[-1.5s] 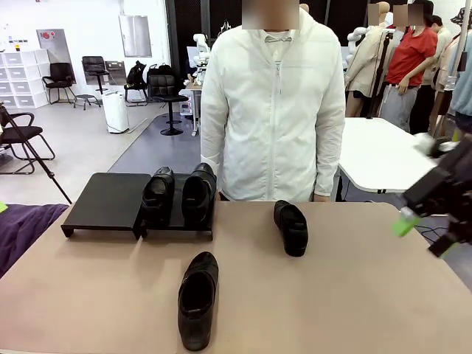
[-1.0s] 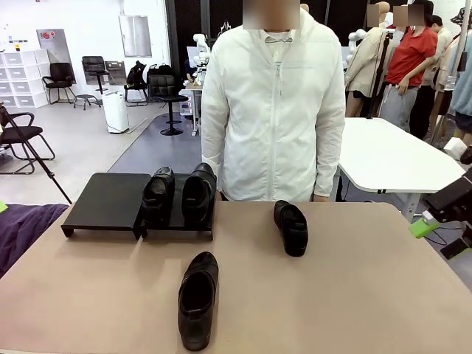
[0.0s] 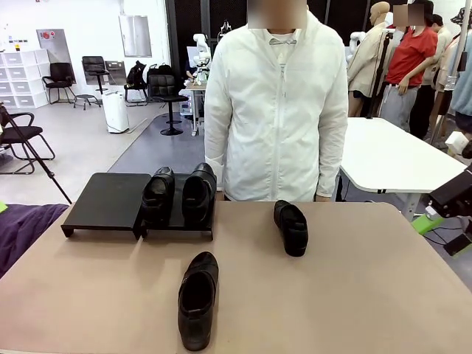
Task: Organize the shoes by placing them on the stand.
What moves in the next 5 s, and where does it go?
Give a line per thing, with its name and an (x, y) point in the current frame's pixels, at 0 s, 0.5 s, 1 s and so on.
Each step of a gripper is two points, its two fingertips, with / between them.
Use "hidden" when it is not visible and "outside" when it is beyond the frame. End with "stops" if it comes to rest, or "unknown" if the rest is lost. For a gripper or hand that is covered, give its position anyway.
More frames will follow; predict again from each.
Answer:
robot's left gripper: outside (0, 205)/outside (132, 238)/(85, 253) (214, 295)/(162, 312) (206, 289)/(153, 305) (243, 286)/(198, 294) (246, 271)/(208, 275) (246, 284)/(208, 288) (239, 293)/(201, 296) (232, 299)/(210, 301) (218, 304)/(217, 304)

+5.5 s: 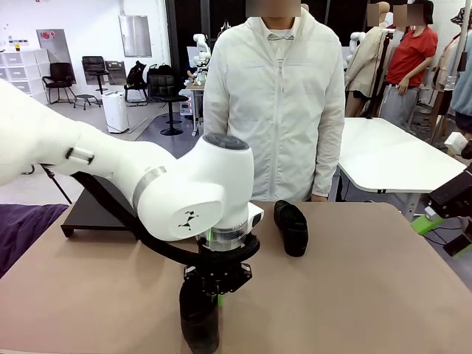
black leather shoe: (201, 302) (174, 300) (180, 304) (148, 248) (77, 235) (72, 238) (74, 214) (80, 201) (87, 191) (94, 195) (94, 195)
robot's left gripper: (219, 303)/(217, 303) (205, 297)/(203, 297) (204, 302)/(202, 302) (172, 251)/(170, 251) (87, 229)/(86, 229) (74, 235)/(73, 235) (77, 216)/(75, 216) (97, 187)/(96, 187) (92, 187)/(91, 187) (100, 182)/(90, 181) (107, 180)/(81, 175)

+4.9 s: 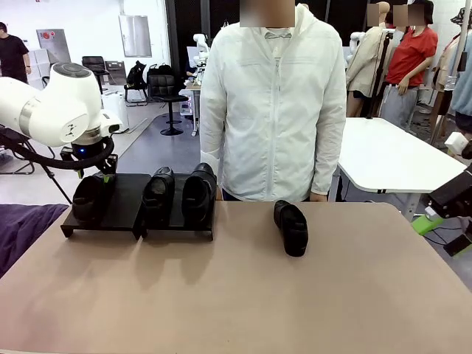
robot's left gripper: (105, 179)/(83, 176) (99, 177)/(67, 171) outside outside outside stops
robot's right gripper: (446, 253)/(416, 230) (446, 253)/(416, 230) (446, 253)/(415, 230) (446, 253)/(416, 230) (446, 253)/(416, 230) (446, 253)/(416, 230) (355, 225)/(324, 216) (286, 206)/(258, 203) (290, 205)/(261, 203) (296, 212)/(268, 209) (297, 218)/(268, 215)

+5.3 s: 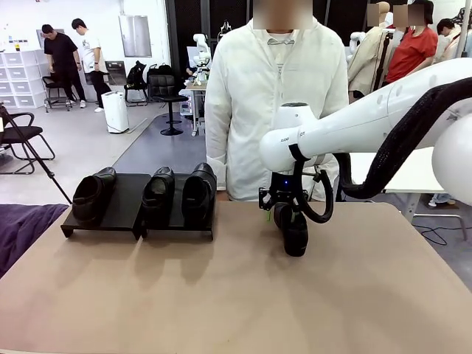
black leather shoe: (291, 228) (291, 228) (293, 228) (313, 215) (342, 255) (343, 266) (315, 290) (282, 305) (261, 301) (258, 296) (257, 296)
robot's right gripper: (294, 220)/(270, 218) (287, 222)/(277, 221) (286, 222)/(285, 222) (307, 206)/(306, 206) (335, 248)/(333, 248) (335, 256)/(334, 256) (325, 261)/(324, 261) (272, 307)/(270, 307) (250, 293)/(249, 293) (250, 290)/(238, 290) (261, 282)/(230, 281)

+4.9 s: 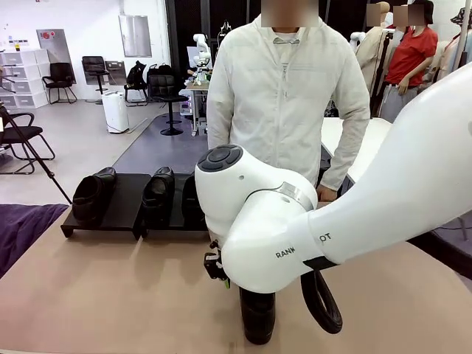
robot's left gripper: outside outside outside outside outside outside (28, 235)/outside (199, 295)/(145, 289) (209, 291)/(155, 286) (257, 282)/(208, 287) (264, 288)/(223, 296)
robot's right gripper: (258, 286)/(231, 285) (317, 265)/(272, 260) outside/(424, 229) (468, 258)/(418, 232) stops

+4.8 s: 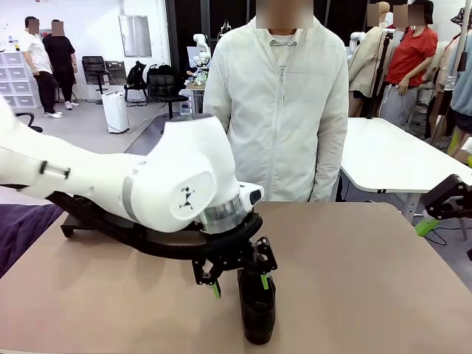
black leather shoe: (257, 296) (257, 296) (257, 296) (256, 289) (256, 283) (236, 280) (187, 281) (152, 262) (139, 212) (130, 174) (132, 180)
robot's left gripper: (266, 284)/(223, 292) (260, 286)/(221, 294) (257, 293)/(220, 299) (252, 295)/(231, 297) (242, 294)/(240, 295) (238, 267)/(236, 267) (148, 267)/(146, 266) (147, 270)/(145, 269) (137, 234)/(135, 234) (113, 173)/(112, 174) (116, 187)/(114, 187)

